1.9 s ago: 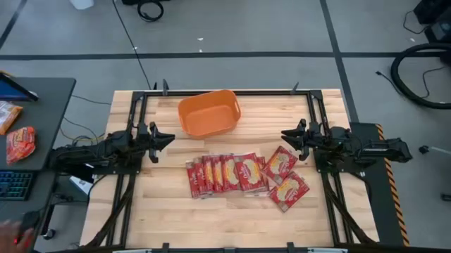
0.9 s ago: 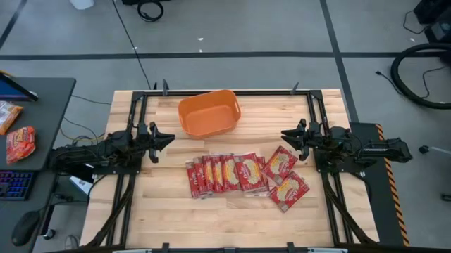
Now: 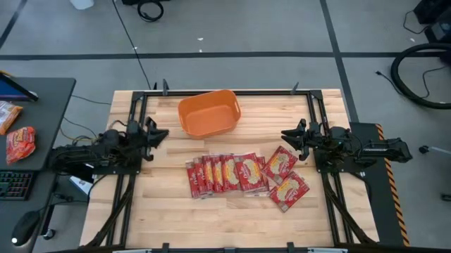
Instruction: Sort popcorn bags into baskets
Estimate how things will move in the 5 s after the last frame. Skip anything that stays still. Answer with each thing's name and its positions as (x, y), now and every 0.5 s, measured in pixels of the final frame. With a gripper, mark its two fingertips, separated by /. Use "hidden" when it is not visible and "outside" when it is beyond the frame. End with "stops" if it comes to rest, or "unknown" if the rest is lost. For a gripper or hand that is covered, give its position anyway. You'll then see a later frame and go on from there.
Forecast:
red popcorn bag: (204, 176) (204, 176) (204, 176) (204, 176) (204, 175) (204, 175) (204, 173) (203, 162) (203, 151) (205, 139) (207, 128)
robot's left gripper: (171, 132)/(171, 134) (185, 152)/(185, 156) (193, 157)/(192, 165) (202, 167)/(199, 173) (197, 169)/(192, 174) (198, 169)/(193, 174) (201, 171)/(199, 173) (192, 166)/(191, 167) (196, 122)/(198, 123) (201, 117)/(203, 118) (204, 120)/(208, 124)

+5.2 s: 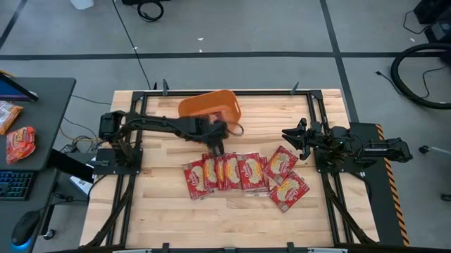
red popcorn bag: (225, 171) (225, 171) (225, 171) (223, 161) (220, 144) (216, 133) (210, 127) (205, 121) stops
robot's left gripper: (215, 136)/(218, 142) (219, 157)/(215, 165) (221, 163)/(215, 172) (220, 169)/(218, 173) (212, 155)/(212, 156) (202, 121)/(203, 121) (201, 118)/(202, 120) (215, 148)/(214, 153) (209, 163)/(206, 172) (201, 169)/(197, 176) (205, 167)/(201, 173)

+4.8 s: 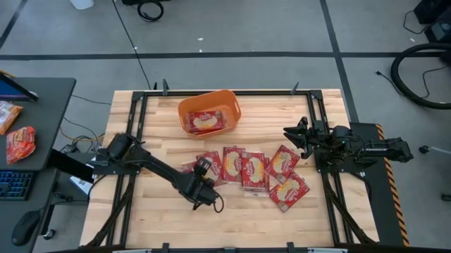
red popcorn bag: (211, 169) (213, 168) (214, 166) (215, 147) (213, 121) (208, 118) stops
robot's left gripper: (201, 168)/(197, 174) (206, 169)/(204, 173) (206, 167)/(206, 167) (213, 141)/(213, 141) (200, 114)/(200, 114) (199, 111)/(201, 114) (219, 124)/(220, 130) (216, 128)/(217, 135) (211, 143)/(211, 150) (200, 142)/(200, 149) (201, 144)/(201, 151)
robot's right gripper: (284, 133)/(283, 128) (284, 133)/(283, 128) (284, 133)/(283, 128) (284, 133)/(284, 128) (284, 132)/(284, 128) (284, 132)/(284, 128) (284, 132)/(284, 128) (284, 132)/(284, 128) (288, 128)/(287, 124) (275, 135)/(274, 130) (257, 152)/(258, 147)

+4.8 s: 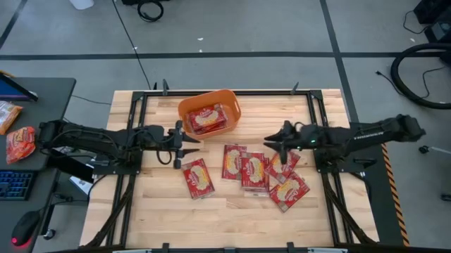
red popcorn bag: (283, 164) (283, 164) (283, 164) (283, 164) (283, 164) (273, 160) (256, 152) (235, 138) (223, 121) (222, 114) (217, 117)
robot's left gripper: (200, 143)/(200, 150) (204, 152)/(203, 159) (201, 164)/(200, 170) (200, 165)/(198, 172) (200, 165)/(198, 172) (200, 165)/(199, 172) (201, 160)/(201, 167) (194, 160)/(194, 166) stops
robot's right gripper: (262, 144)/(263, 139) (253, 163)/(254, 158) (262, 172)/(264, 166) (267, 181)/(270, 171) (272, 177)/(272, 175) (267, 173)/(267, 172) (244, 160)/(244, 160) (227, 134)/(227, 134) (219, 109)/(219, 109) (219, 101)/(219, 100) (206, 107)/(206, 107)

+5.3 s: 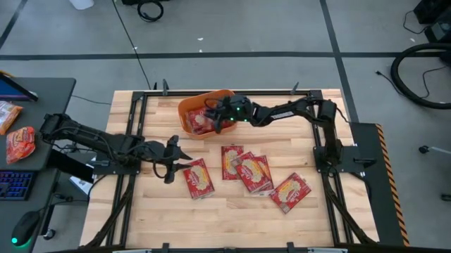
red popcorn bag: (251, 172) (251, 172) (251, 172) (251, 172) (251, 170) (256, 166) (259, 163) (259, 163) (260, 163) (265, 160) (266, 160)
red popcorn bag: (259, 175) (259, 175) (259, 175) (259, 175) (259, 175) (261, 174) (262, 173) (262, 173) (263, 172) (267, 169) (268, 167)
robot's right gripper: (204, 114)/(205, 111) (212, 137)/(214, 130) (230, 168)/(233, 160) (235, 184)/(239, 176) (236, 188)/(239, 181) (250, 184)/(254, 178) (259, 186)/(263, 180) (254, 181)/(260, 172) (254, 175)/(259, 167) (261, 170)/(264, 164) (264, 170)/(264, 169)

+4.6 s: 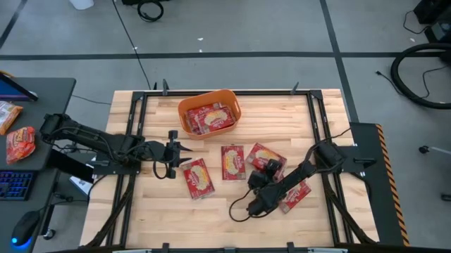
red popcorn bag: (266, 159) (266, 161) (253, 155) (234, 136) (223, 126) (215, 118) stops
robot's left gripper: (193, 151)/(192, 158) (193, 151)/(192, 158) (192, 151)/(192, 158) (192, 154)/(191, 161) (188, 156)/(189, 162) (187, 160)/(187, 166) (187, 159)/(187, 165) (187, 157)/(187, 163) (191, 156)/(190, 163) (191, 153)/(191, 160) (192, 152)/(191, 159)
robot's right gripper: (262, 170)/(265, 165) (264, 169)/(265, 169) (252, 163)/(252, 163) (236, 145)/(236, 144) (213, 127)/(213, 127) (212, 126)/(212, 121) (223, 151)/(223, 143) (246, 174)/(249, 165) (256, 181)/(261, 173) (259, 178)/(262, 174) (257, 172)/(257, 172)

